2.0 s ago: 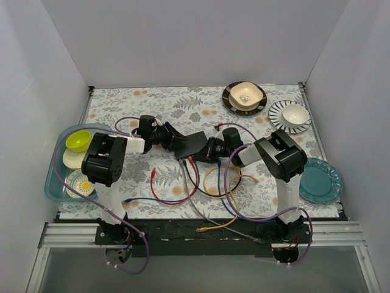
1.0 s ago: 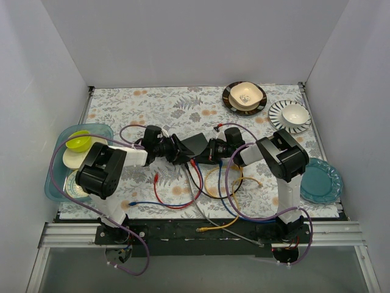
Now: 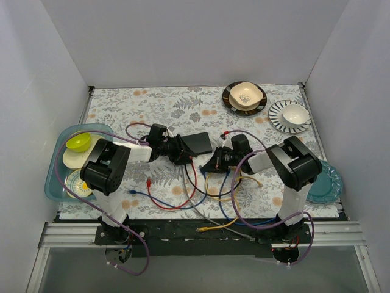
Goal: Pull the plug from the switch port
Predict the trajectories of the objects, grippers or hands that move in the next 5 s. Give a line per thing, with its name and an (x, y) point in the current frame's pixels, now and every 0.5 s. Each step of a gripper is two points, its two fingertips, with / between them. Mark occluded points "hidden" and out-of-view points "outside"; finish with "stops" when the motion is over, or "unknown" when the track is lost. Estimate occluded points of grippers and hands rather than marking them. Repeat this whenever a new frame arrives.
black network switch: (195, 145) (194, 145) (193, 144) (191, 143) (190, 141) (189, 140) stops
red ethernet cable: (172, 184) (172, 183) (172, 182) (171, 180) (170, 179) (170, 178) (170, 177) (173, 181) (193, 180) stops
blue ethernet cable: (168, 189) (178, 184) (179, 184) (178, 183) (178, 182) (178, 182) (178, 182) (178, 182) (181, 179) (184, 177) (184, 177)
black ethernet cable: (213, 178) (214, 177) (214, 176) (214, 175) (214, 174) (213, 173) (213, 173) (212, 172) (211, 170) stops
grey ethernet cable: (217, 201) (216, 200) (216, 200) (215, 199) (214, 197) (213, 195) (213, 195) (212, 193) (210, 192) stops
robot's left gripper: (191, 160)/(196, 155) (186, 146)/(192, 140) (181, 142)/(186, 136) (181, 142)/(185, 136) (180, 142)/(184, 136) (181, 143)/(185, 138) (183, 151)/(187, 145) (185, 153)/(189, 148) (179, 146)/(183, 140) (173, 140)/(178, 134) (167, 160)/(171, 153)
robot's right gripper: (203, 170)/(203, 170) (214, 154)/(221, 156) (194, 162)/(198, 163) (188, 154)/(191, 157) (187, 151)/(190, 155) (188, 152)/(188, 152) (188, 152)/(188, 153) (191, 159)/(191, 160) (217, 156)/(223, 159) (190, 147)/(195, 148) (193, 106)/(195, 107)

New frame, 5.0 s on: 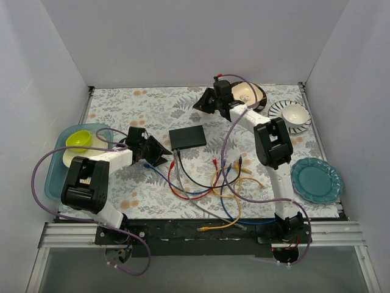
black network switch: (188, 138) (190, 141) (201, 155) stops
black ethernet cable: (210, 169) (209, 171) (190, 187) stops
grey ethernet cable: (210, 191) (210, 192) (187, 197) stops
robot's left gripper: (167, 160)/(171, 153) (175, 156)/(179, 150) (176, 151)/(181, 145) (174, 148)/(179, 142) (179, 149)/(183, 143) (179, 154)/(182, 149) (180, 152)/(182, 149) (179, 156)/(181, 153) (179, 155)/(182, 152) (180, 154)/(181, 152) (182, 152)/(182, 151)
robot's right gripper: (194, 107)/(195, 108) (201, 128)/(201, 129) (209, 139)/(211, 140) (193, 147)/(193, 147) (192, 154)/(192, 155) (195, 151)/(195, 151) stops

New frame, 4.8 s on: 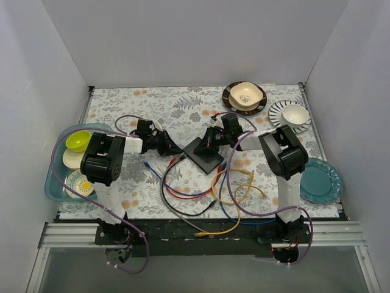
black network switch: (203, 155) (203, 155) (216, 156) (217, 156) stops
red ethernet cable: (193, 179) (193, 179) (200, 177) (200, 175) stops
blue ethernet cable: (185, 178) (185, 178) (190, 176) (192, 175) (192, 174) (193, 174) (193, 173) (194, 172) stops
black ethernet cable: (190, 185) (190, 185) (203, 188) stops
grey ethernet cable: (187, 195) (187, 195) (196, 197) (199, 196) stops
yellow ethernet cable: (233, 186) (233, 186) (240, 192) stops
robot's left gripper: (182, 152)/(182, 151) (181, 152)/(181, 152) (194, 154)/(194, 154) (187, 151)/(190, 147) (194, 150)/(196, 147) (192, 159)/(195, 156) (193, 157)/(196, 154) (194, 156)/(197, 154) (196, 155)/(198, 153) (197, 153)/(198, 153) (192, 153)/(199, 149)
robot's right gripper: (194, 151)/(194, 151) (196, 150)/(196, 150) (204, 151)/(205, 151) (205, 152)/(205, 152) (203, 152)/(203, 152) (203, 152)/(203, 152) (203, 152)/(203, 152) (203, 152)/(203, 152) (203, 152)/(203, 152) (202, 152)/(202, 152) (213, 143)/(219, 144)

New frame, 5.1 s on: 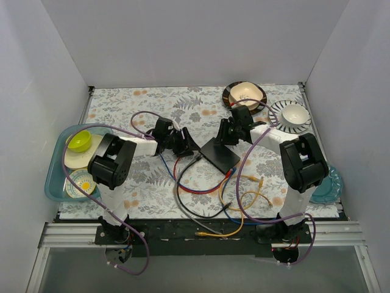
robot's left gripper: (192, 153)/(199, 149) (196, 156)/(200, 154) (199, 156)/(201, 155) (199, 156)/(201, 155) (198, 159)/(199, 158) (186, 163)/(188, 162) (175, 147)/(180, 142) (197, 158)/(202, 155) (201, 154)/(205, 152) stops
robot's right gripper: (216, 142)/(222, 143) (214, 142)/(217, 143) (212, 143)/(215, 143) (208, 153)/(210, 154) (204, 166)/(204, 166) (208, 160)/(208, 160) (217, 149)/(217, 149) (216, 147)/(216, 147) stops

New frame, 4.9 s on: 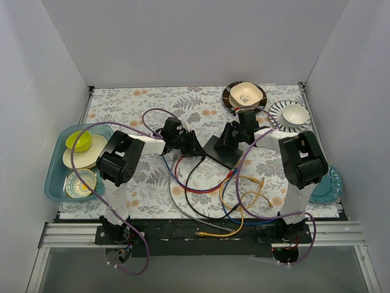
red ethernet cable: (204, 171) (204, 171) (204, 171) (204, 171) (204, 171) (204, 171) (204, 171) (204, 171) (204, 171) (168, 155) (145, 143)
blue ethernet cable: (197, 170) (197, 170) (197, 170) (197, 170) (197, 170) (197, 170) (197, 170) (197, 170) (197, 170) (174, 150) (167, 143)
blue ethernet cable: (249, 197) (249, 197) (249, 197) (249, 197) (249, 197) (249, 197) (249, 197) (249, 197) (249, 197) (204, 190) (167, 177)
black ethernet cable: (212, 187) (212, 187) (213, 188) (216, 195) (210, 189) (198, 185) (194, 184) (194, 184) (194, 184) (162, 153) (137, 137)
grey ethernet cable: (202, 193) (202, 193) (202, 193) (202, 193) (202, 193) (202, 194) (202, 194) (202, 194) (202, 195) (187, 193) (169, 183)
yellow ethernet cable: (233, 214) (233, 214) (233, 214) (233, 214) (233, 214) (233, 214) (233, 214) (233, 214) (233, 204) (183, 191) (152, 186)
yellow ethernet cable: (242, 192) (242, 192) (242, 192) (242, 192) (242, 192) (243, 192) (244, 192) (244, 192) (240, 185) (192, 161) (175, 153)
robot's left gripper: (204, 155)/(206, 154) (204, 156)/(208, 155) (204, 157)/(207, 156) (202, 165)/(204, 165) (179, 162)/(181, 161) (162, 152)/(173, 143) (215, 173)/(225, 172) (245, 211)/(254, 216) (244, 199)/(249, 199) (184, 177)/(186, 175) (146, 165)/(148, 161)
robot's right gripper: (215, 146)/(216, 146) (215, 146)/(216, 146) (215, 146)/(216, 146) (215, 146)/(215, 146) (217, 146)/(217, 146) (232, 141)/(238, 142) (248, 164)/(253, 164) (247, 157)/(253, 158) (250, 159)/(255, 160) (250, 159)/(255, 160) (247, 165)/(252, 166)

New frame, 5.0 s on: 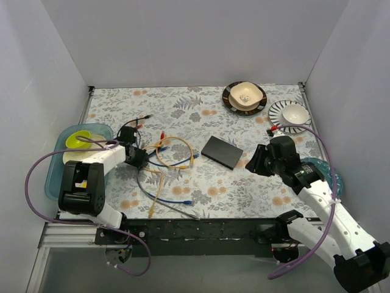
black network switch: (222, 153) (222, 153) (222, 153) (222, 153) (222, 153) (222, 153) (214, 153) (209, 158) (207, 157) stops
red ethernet cable: (143, 142) (140, 140) (140, 140) (139, 142) (135, 138) stops
blue ethernet cable: (167, 143) (166, 142) (166, 142) (142, 139) stops
black ethernet cable: (135, 136) (133, 134) (133, 134) (132, 134) (128, 128) stops
yellow ethernet cable: (174, 153) (172, 151) (172, 151) (152, 139) (146, 140) stops
robot's left gripper: (146, 164)/(147, 161) (183, 148)/(187, 144) (188, 172)/(190, 171) (163, 144)/(165, 142) (178, 136)/(182, 133) (190, 140)/(192, 138) (198, 142)/(199, 141) (188, 161)/(189, 160) (188, 154)/(189, 152) (178, 154)/(182, 150) (156, 150)/(172, 137)
robot's right gripper: (246, 166)/(252, 167) (245, 166)/(250, 167) (244, 163)/(249, 164) (245, 163)/(250, 163) (245, 166)/(248, 166) (244, 175)/(244, 175) (232, 157)/(232, 157) (227, 156)/(227, 156) (227, 156)/(227, 156) (236, 158)/(238, 159) (225, 156)/(233, 154)

